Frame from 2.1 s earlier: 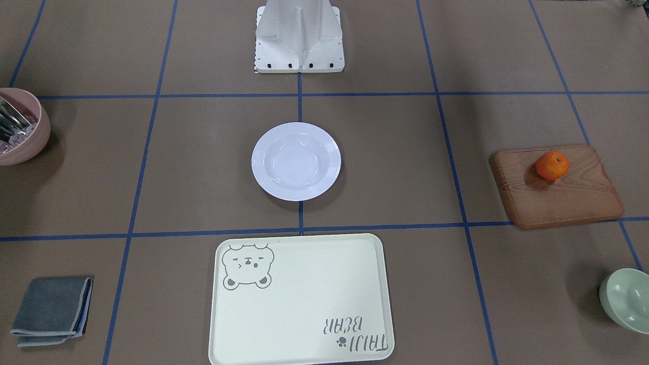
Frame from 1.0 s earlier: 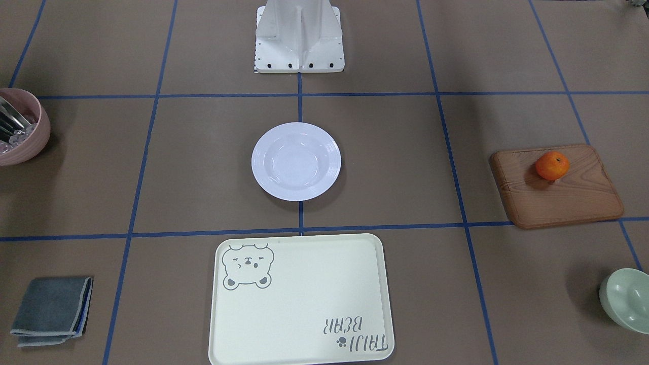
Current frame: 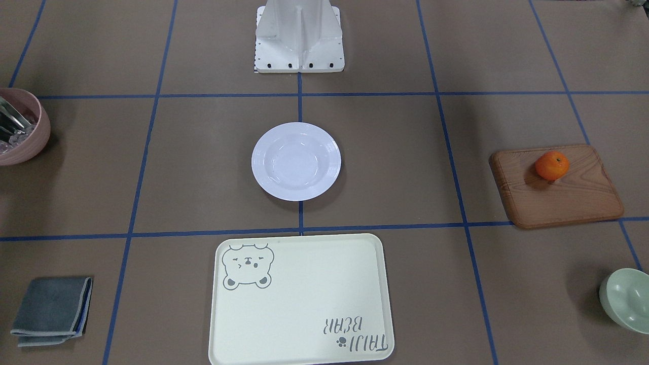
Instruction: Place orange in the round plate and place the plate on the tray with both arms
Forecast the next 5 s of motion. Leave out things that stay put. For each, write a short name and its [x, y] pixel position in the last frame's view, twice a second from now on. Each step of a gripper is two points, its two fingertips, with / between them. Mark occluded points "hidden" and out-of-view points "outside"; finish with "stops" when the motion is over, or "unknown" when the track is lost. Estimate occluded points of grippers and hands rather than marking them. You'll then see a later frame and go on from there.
orange: [552, 165] [552, 165] [553, 166] [554, 166] [551, 166] [533, 169] [488, 181] [408, 173] [325, 162] [296, 160] [293, 159]
robot's left gripper: outside [638, 170]/[598, 163] [583, 162]/[549, 156] [575, 169]/[542, 163] [564, 171]/[533, 165] [552, 172]/[526, 165] [504, 186]/[475, 183] [394, 169]/[364, 172] [323, 160]/[295, 166] [310, 161]/[283, 167] [312, 160]/[279, 166]
robot's right gripper: outside [29, 166]/outside [76, 160]/[33, 165] [77, 161]/[34, 166] [76, 163]/[34, 167] [78, 163]/[35, 168] [103, 157]/[63, 165] [140, 153]/[109, 157] [161, 147]/[139, 151] [186, 143]/[165, 148] [197, 138]/[177, 144]

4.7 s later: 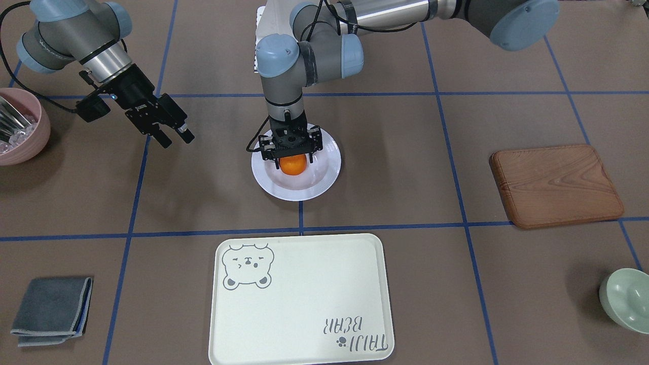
robot's left gripper: [309, 162]/[280, 167] [318, 159]/[283, 163] [422, 168]/[381, 166] [592, 186]/[542, 179] outside outside stops
robot's right gripper: [190, 141]/[170, 146] [205, 136]/[185, 141] [228, 128]/[213, 130] [245, 124]/[232, 125] [253, 128]/[240, 128] [266, 134]/[255, 134] [277, 138]/[269, 138] [277, 141]/[272, 140] [276, 143]/[271, 142] [278, 147]/[274, 146] [279, 147]/[277, 147]

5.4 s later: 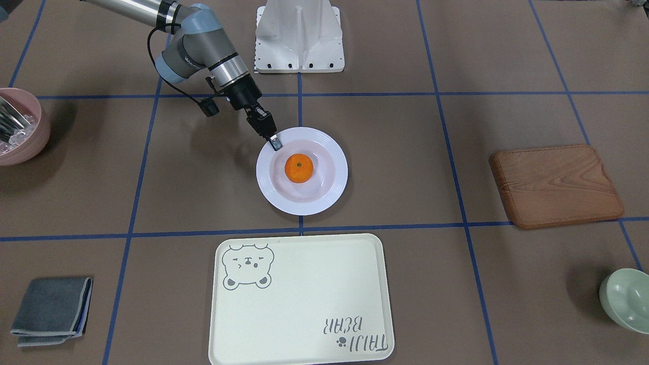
orange: [299, 168] [305, 180] [311, 196] [315, 273] [314, 322] stops
white round plate: [302, 171] [303, 173] [305, 181] [313, 256] [314, 304] [314, 311] stops
robot's right gripper: [278, 147]/[277, 147] [278, 145]/[277, 145] [278, 161]/[277, 161] [293, 225]/[293, 225] [301, 271]/[301, 271] [301, 270]/[300, 267] [295, 228]/[278, 225] [249, 228]/[213, 223] [175, 210]/[126, 210] [43, 202]/outside outside

